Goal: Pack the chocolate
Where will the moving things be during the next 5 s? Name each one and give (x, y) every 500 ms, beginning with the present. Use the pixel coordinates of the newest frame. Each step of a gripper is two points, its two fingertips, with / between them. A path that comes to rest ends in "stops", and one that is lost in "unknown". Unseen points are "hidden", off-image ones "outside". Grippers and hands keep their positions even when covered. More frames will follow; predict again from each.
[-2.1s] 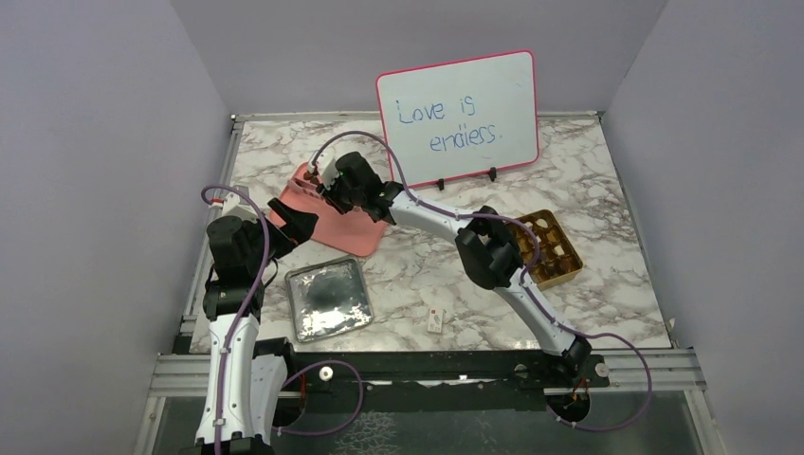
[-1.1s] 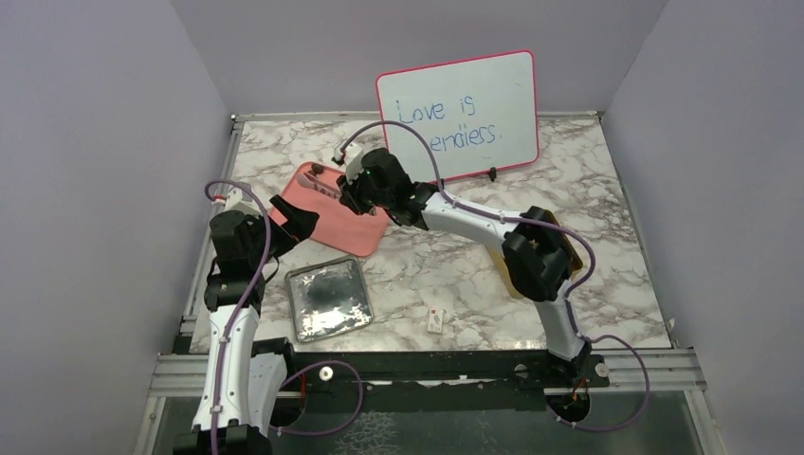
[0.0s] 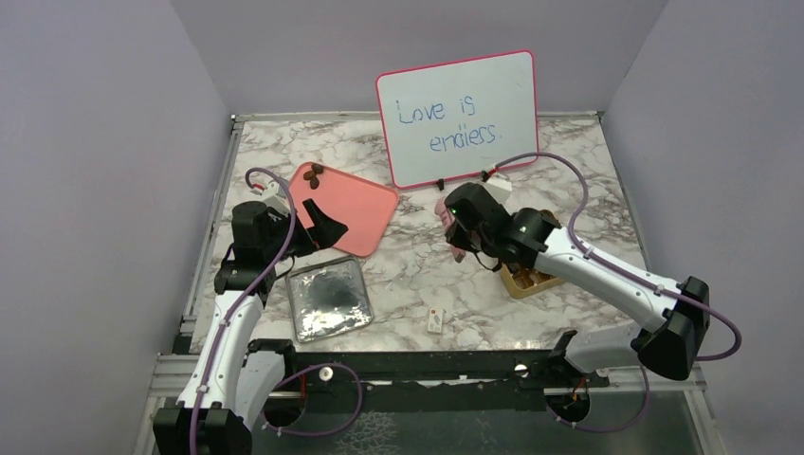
pink-tipped metal tongs: (455, 235) (504, 256) (520, 263) (524, 270) (540, 280) (544, 287) stops
robot's right gripper: (450, 232)/(456, 234) (504, 251)/(509, 256) (521, 259)/(526, 265) (527, 272)/(532, 277) (544, 282)/(549, 287) (545, 287)/(551, 291) (544, 292)/(549, 296) stops

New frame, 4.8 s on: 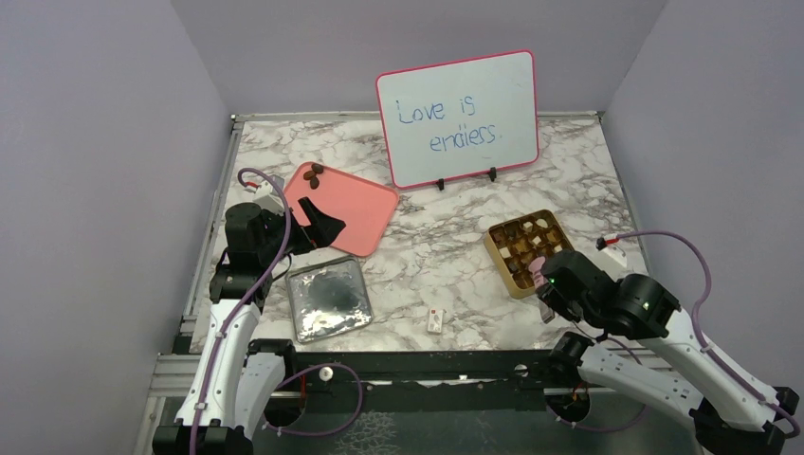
pink-tipped metal tongs: (543, 289) (543, 290) (548, 283) (494, 250) (425, 228) (363, 185) (330, 196) (330, 199) (337, 206) (347, 213) (372, 220)
robot's left gripper: (317, 228)/(344, 222) (317, 228)/(344, 222) (313, 228)/(341, 220) (308, 229)/(337, 220) (283, 217)/(316, 208) (249, 226)/(286, 209) (236, 230)/(273, 209) stops
robot's right gripper: (540, 291)/(548, 296) (539, 292)/(548, 298) (544, 284)/(551, 289) (500, 252)/(511, 254) (427, 234)/(439, 228) (363, 192)/(374, 185) (324, 199)/(334, 191) (329, 205)/(339, 197) (334, 208)/(340, 203) (348, 217)/(352, 213) (364, 225)/(369, 222)

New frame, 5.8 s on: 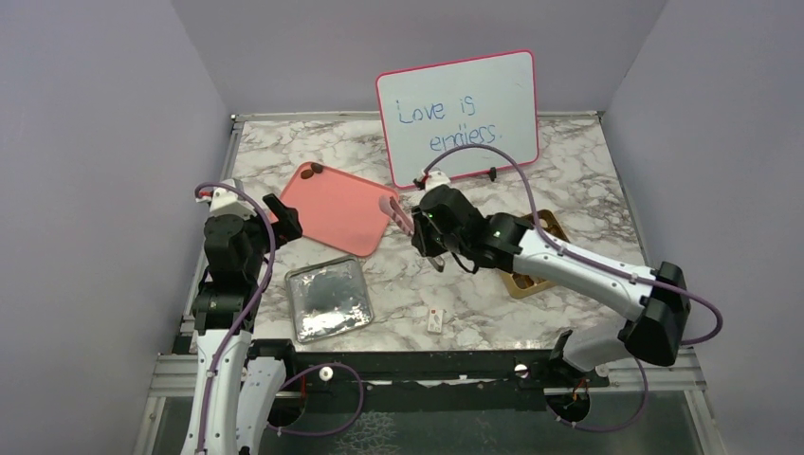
pink-tipped metal tongs: (412, 233) (457, 252) (498, 272) (518, 286) (526, 294) (531, 298) (533, 298) (534, 297) stops
robot's left gripper: (257, 223)/(294, 209) (264, 221)/(300, 210) (282, 223)/(316, 214) stops
robot's right gripper: (415, 240)/(421, 238) (457, 260)/(463, 259) (505, 281)/(512, 283) (520, 286)/(526, 289) (525, 295)/(531, 298) (531, 299)/(537, 302) (532, 300)/(538, 303) (532, 299)/(540, 304) (532, 298)/(541, 304) (531, 298)/(542, 304) (530, 289)/(540, 296)

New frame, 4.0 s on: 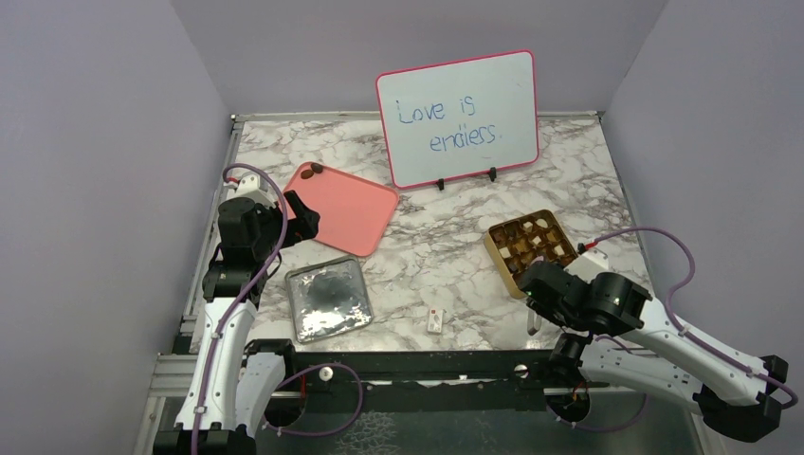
pink-tipped metal tongs: (535, 297) (535, 294) (534, 291) (518, 273) (474, 251) (436, 254) (432, 247) stops
robot's left gripper: (284, 222)/(317, 214) (284, 222)/(317, 214) (284, 222)/(317, 214) (285, 222)/(318, 214) (286, 222)/(319, 214) (288, 223)/(321, 214) (290, 224)/(322, 216) (298, 227)/(326, 219) (335, 240)/(351, 237) (348, 255)/(359, 253) (356, 268)/(363, 267)
robot's right gripper: (532, 298)/(541, 304) (531, 298)/(542, 304) (531, 289)/(540, 296) (522, 271)/(533, 275) (466, 260)/(477, 256) (436, 262)/(446, 256) (436, 258)/(446, 252) (425, 250)/(455, 236) (434, 238)/(468, 226) (439, 245)/(472, 232) (436, 248)/(469, 235)

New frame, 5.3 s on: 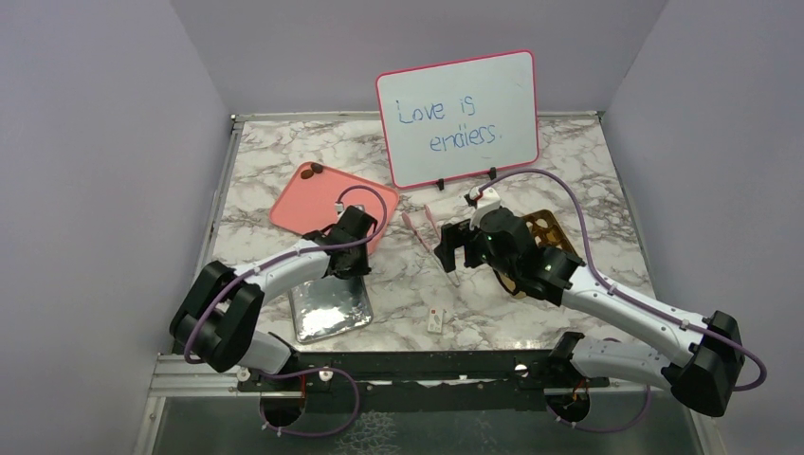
yellow bear-print tin lid with silver inside: (329, 299) (330, 300) (335, 296) (340, 290) (350, 299) (356, 305) (358, 308) (354, 308) (358, 298) (353, 267) (376, 225)
robot's left gripper: (359, 270)/(366, 270) (364, 273)/(367, 273) (368, 267)/(368, 267) (374, 272)/(374, 272) (379, 283)/(379, 283) (385, 293)/(385, 293) (386, 295)/(386, 295) (384, 293)/(388, 295) (352, 220)/(384, 227) (300, 183)/(339, 185) (317, 209)/(353, 209)
robot's right gripper: (437, 249)/(469, 235) (437, 248)/(470, 234) (438, 242)/(471, 227) (423, 257)/(443, 230) (419, 293)/(409, 257) (398, 295)/(386, 273) (390, 288)/(382, 277) (388, 284)/(385, 281) (390, 281)/(388, 277) (387, 269)/(388, 264) (411, 238)/(414, 236)

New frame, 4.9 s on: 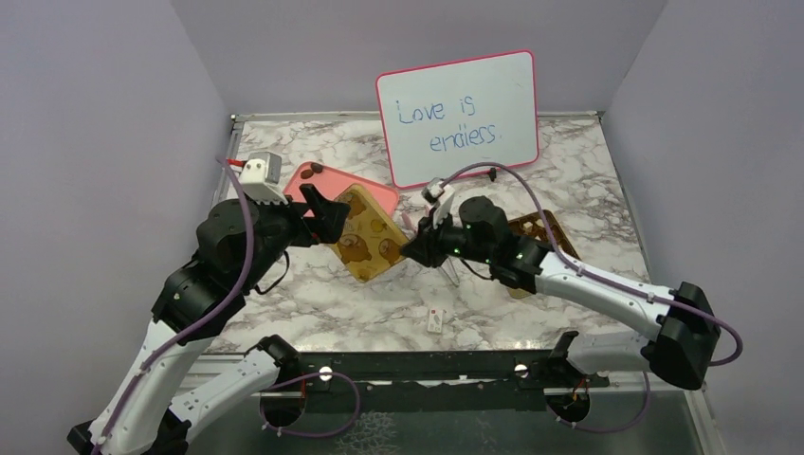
yellow bear-print tin lid with silver inside: (367, 233) (439, 200) (499, 199) (500, 198) (489, 180) (452, 204) (441, 214) (434, 219) (432, 212) (458, 207) (511, 225)
robot's left gripper: (311, 204)/(348, 204) (373, 224)/(398, 224) (415, 220)/(437, 217) (445, 214)/(461, 202) (433, 236)/(443, 230) (421, 210)/(428, 211) (402, 214)/(400, 218) (400, 215)/(399, 215) (397, 208)/(396, 208) (423, 198)/(423, 196) (487, 211)/(488, 210)
robot's right gripper: (402, 247)/(405, 244) (460, 221)/(463, 221) (519, 233)/(521, 235) (531, 231)/(531, 233) (516, 209)/(516, 209) (499, 235)/(498, 234) (500, 241)/(499, 240) (496, 235)/(494, 235) (518, 219)/(521, 220) (500, 171)/(529, 170) (478, 161)/(512, 165)

